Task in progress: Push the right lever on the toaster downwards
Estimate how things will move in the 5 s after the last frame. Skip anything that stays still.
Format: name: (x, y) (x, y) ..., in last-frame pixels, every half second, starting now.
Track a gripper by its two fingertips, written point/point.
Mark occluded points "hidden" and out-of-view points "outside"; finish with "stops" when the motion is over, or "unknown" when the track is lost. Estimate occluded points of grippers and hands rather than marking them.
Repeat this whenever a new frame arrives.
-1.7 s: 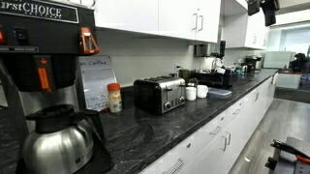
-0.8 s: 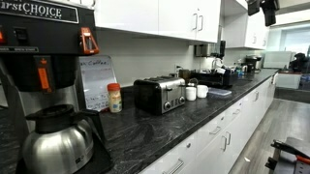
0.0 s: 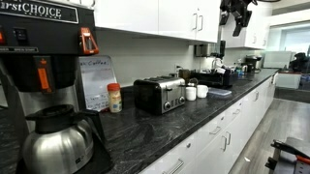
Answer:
gripper: (234, 35)/(223, 25) (217, 49)/(209, 37) (216, 50)/(208, 37) (216, 50)/(208, 37) (209, 53)/(201, 43) (199, 63)/(192, 51) (197, 75)/(191, 63) (193, 77)/(187, 66) (188, 75)/(184, 63) (187, 68)/(185, 54) (189, 71)/(187, 56)

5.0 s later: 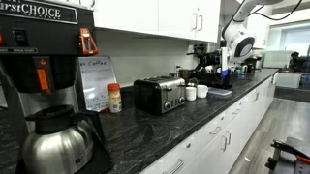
gripper: (189, 71)/(187, 56) (191, 80)/(188, 65) (190, 82)/(187, 70) (189, 81)/(186, 68) (189, 81)/(186, 68) (189, 81)/(186, 69) (187, 84)/(183, 72) (184, 85)/(181, 73) (183, 86)/(180, 75) stops

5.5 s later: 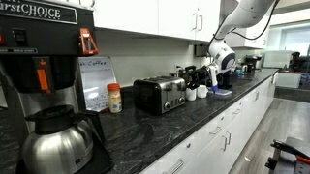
gripper: (184, 89)/(181, 77) (184, 90)/(181, 79) (185, 92)/(181, 81) (185, 94)/(181, 82) (184, 92)/(181, 80) (181, 81)/(179, 69) (184, 75)/(182, 63) (185, 74)/(183, 65) (183, 76)/(180, 71) (184, 72)/(179, 70) (190, 69)/(184, 66)

